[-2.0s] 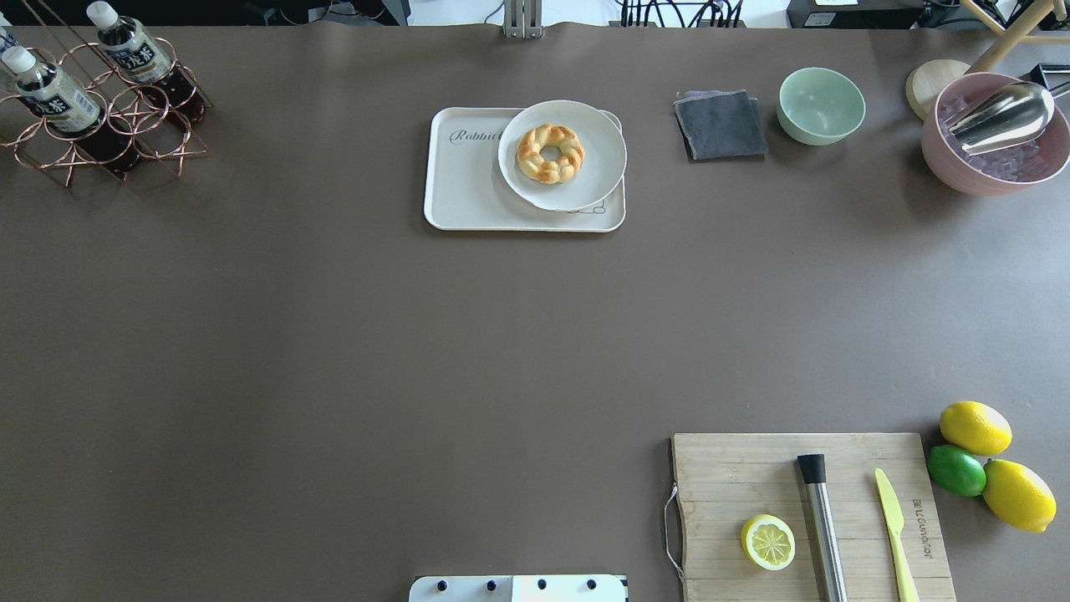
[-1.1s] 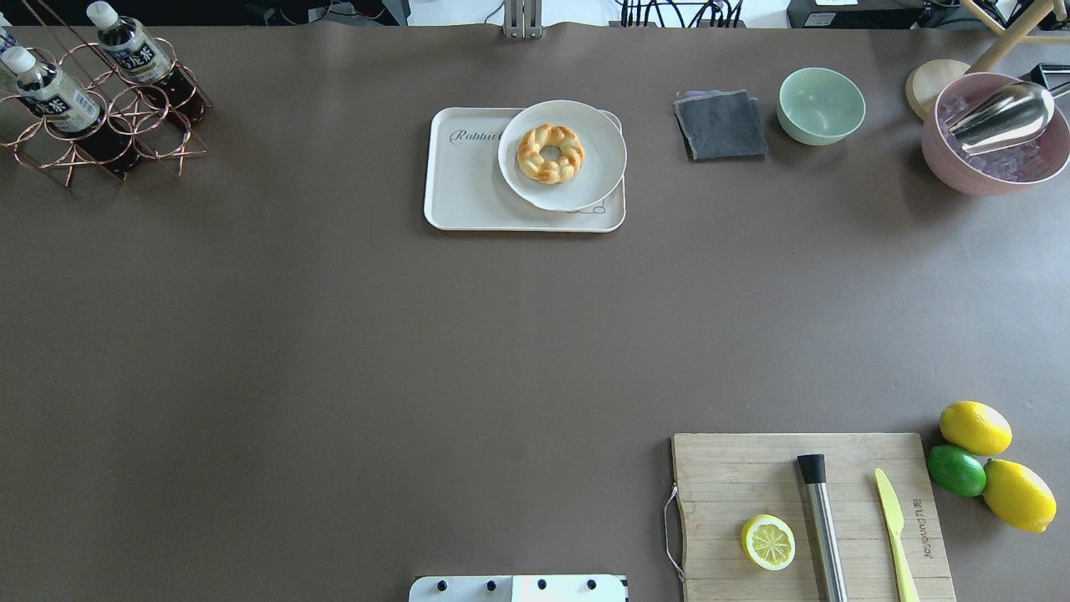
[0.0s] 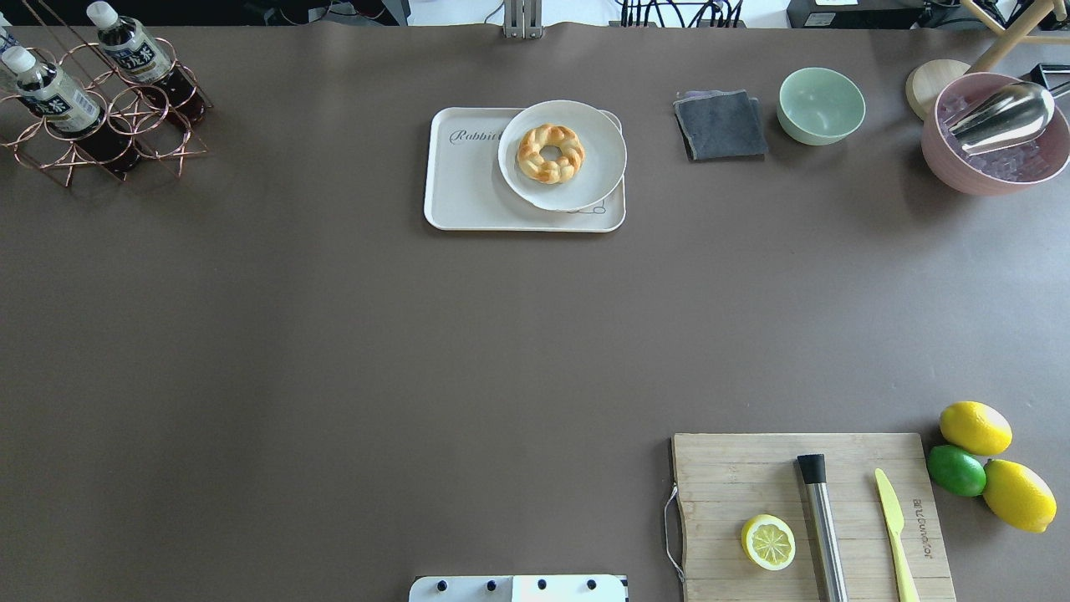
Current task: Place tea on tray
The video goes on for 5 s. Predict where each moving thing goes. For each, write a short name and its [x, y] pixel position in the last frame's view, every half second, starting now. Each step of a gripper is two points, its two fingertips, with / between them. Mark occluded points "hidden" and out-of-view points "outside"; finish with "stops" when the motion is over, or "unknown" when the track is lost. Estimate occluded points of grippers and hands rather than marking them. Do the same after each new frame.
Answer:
robot's left gripper: outside outside outside outside outside outside outside outside outside/[12, 112] outside/[13, 103] outside

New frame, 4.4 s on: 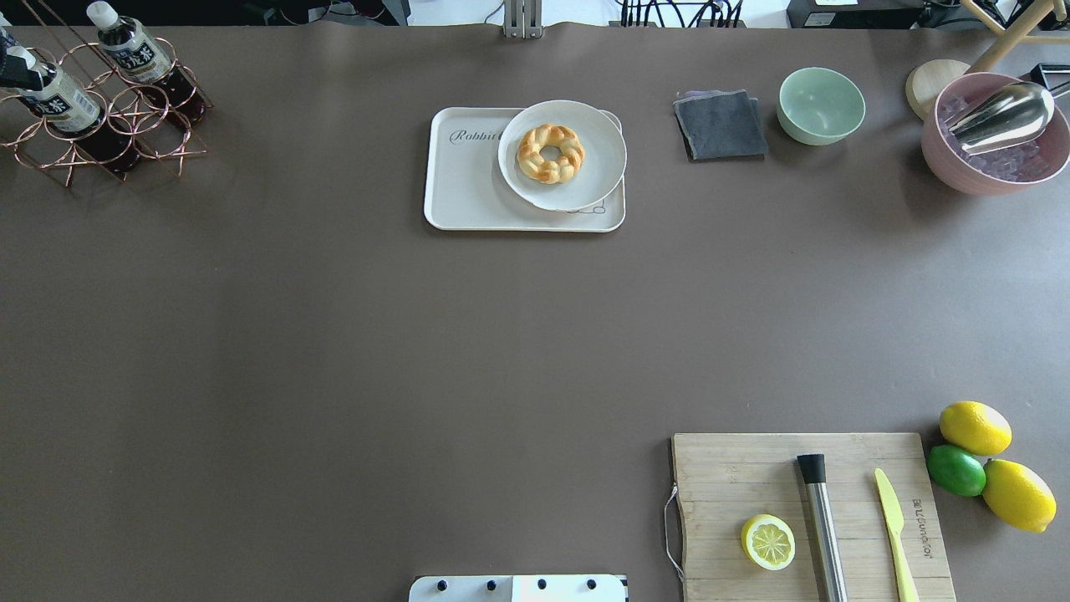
dark tea bottle with white cap: [77, 119] [77, 119] [77, 119] [77, 119] [77, 119] [77, 119] [77, 119] [76, 118] [70, 109] [60, 92] [47, 80]
robot's left gripper: outside/[14, 104] outside outside outside/[31, 69] outside/[35, 80] outside/[29, 82] outside/[18, 80] outside/[21, 80] outside/[15, 77] outside/[7, 52] outside

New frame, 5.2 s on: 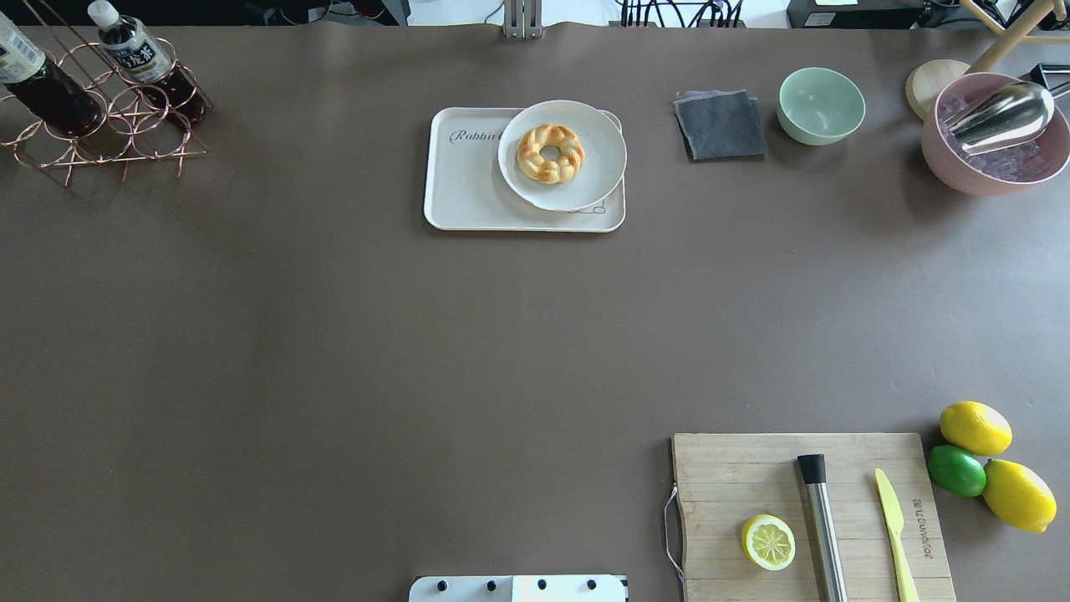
dark tea bottle with white cap: [38, 79] [9, 91] [37, 91] [132, 106] [294, 164] [435, 221] [498, 244] hidden hidden hidden hidden
robot's left gripper: outside outside outside [8, 37]/[39, 33] [204, 96]/[235, 91] [380, 180]/[408, 173] [446, 203]/[476, 196] [482, 219]/[512, 215] [501, 236]/[530, 233] [501, 244]/[530, 241] [497, 246]/[525, 244]

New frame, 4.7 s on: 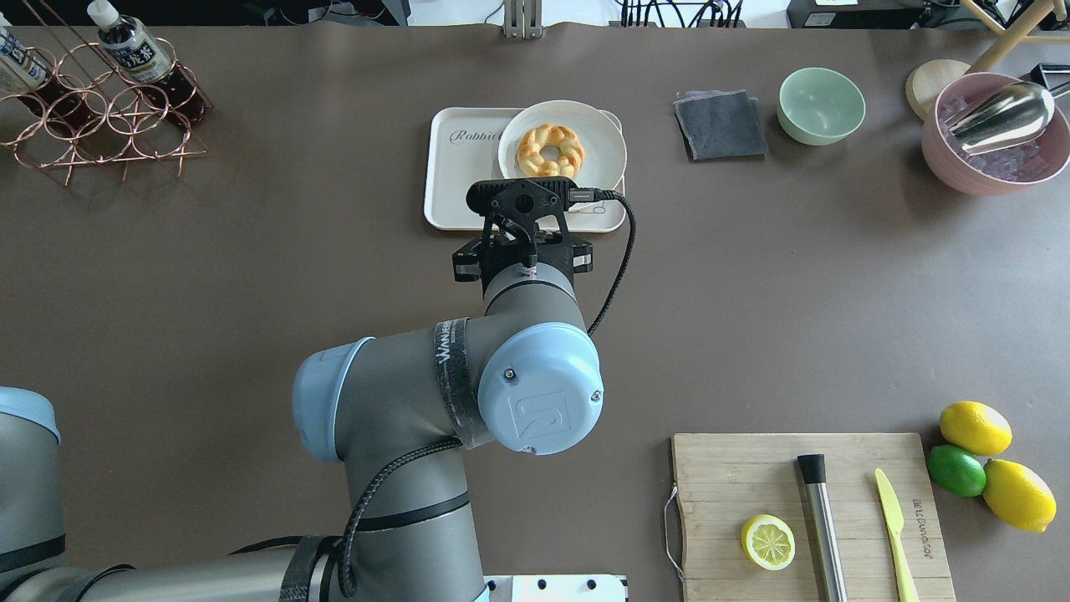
robot's left gripper: [500, 245]/[528, 242] [497, 246]/[525, 244] [484, 251]/[530, 247] [472, 252]/[549, 245] [448, 205]/[530, 198] [276, 161]/[356, 161] [127, 157]/[211, 152] outside/[71, 129] outside outside outside
robot's right gripper: outside outside outside outside outside outside [1024, 166]/outside [915, 155]/[981, 157] [758, 173]/[829, 177] [692, 200]/[765, 204] [633, 218]/[710, 221]

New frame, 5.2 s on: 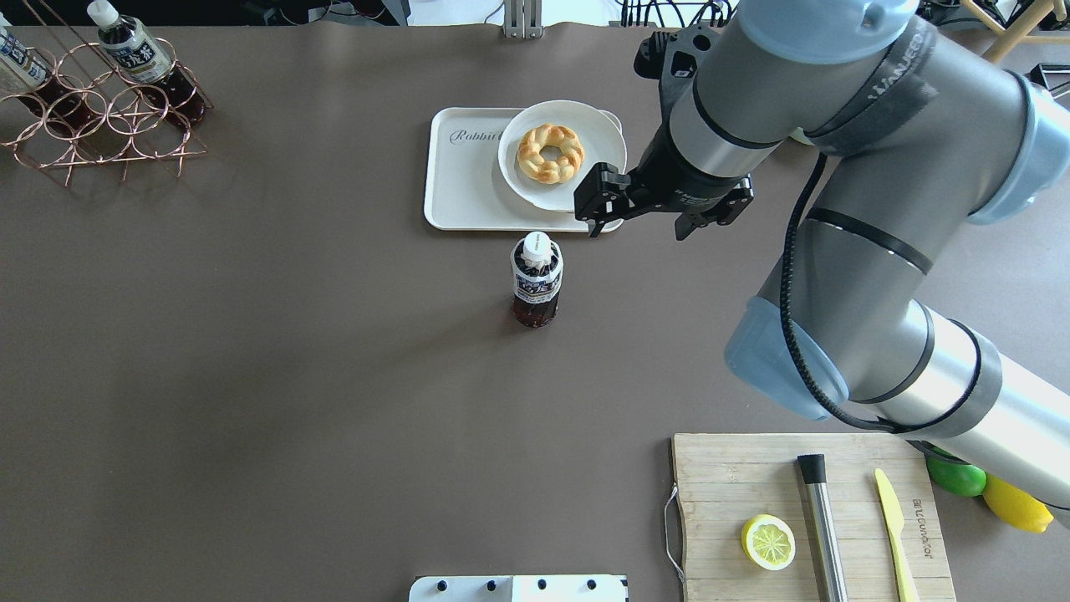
dark tea bottle with white cap: [537, 281] [537, 281] [537, 281] [537, 281] [537, 281] [537, 278] [527, 240] hidden [465, 122] hidden hidden
robot's right gripper: [596, 230]/[675, 231] [530, 258]/[612, 254] [498, 264]/[578, 258] [493, 250]/[569, 244] [501, 252]/[566, 247] [515, 258]/[550, 255] [516, 226]/[544, 224] [461, 140]/[491, 140] [433, 80]/[460, 79] [432, 85]/[458, 84] [427, 96]/[452, 95]

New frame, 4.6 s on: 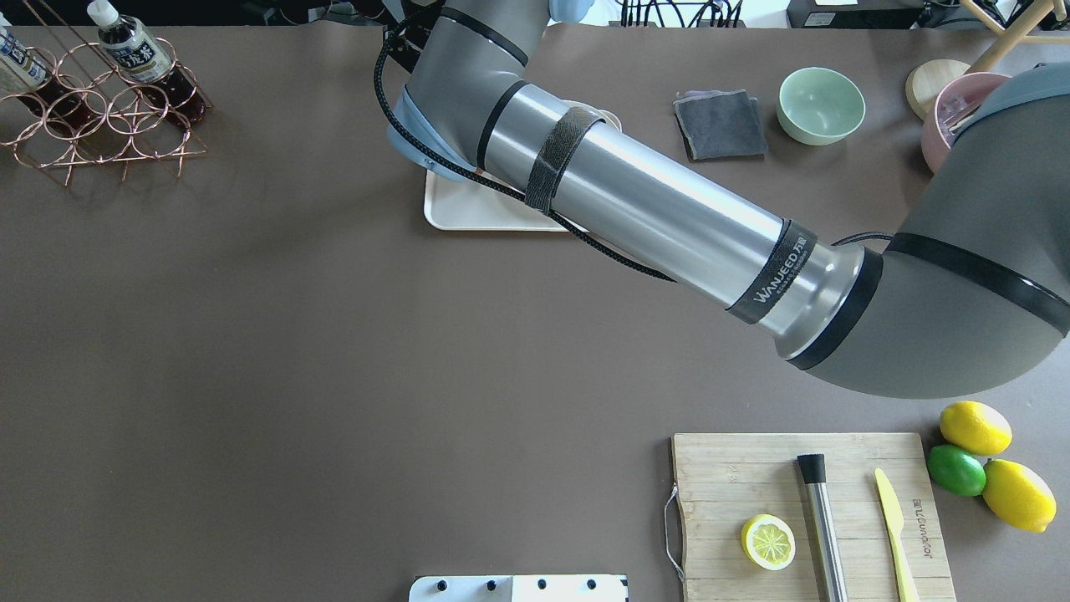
robot's right gripper: [431, 87]/[457, 86] [426, 97]/[452, 95] [427, 100]/[455, 99] [407, 95]/[470, 92] [411, 69]/[489, 68] [597, 94]/[681, 82] [898, 146]/[974, 125] [1035, 196]/outside outside outside outside

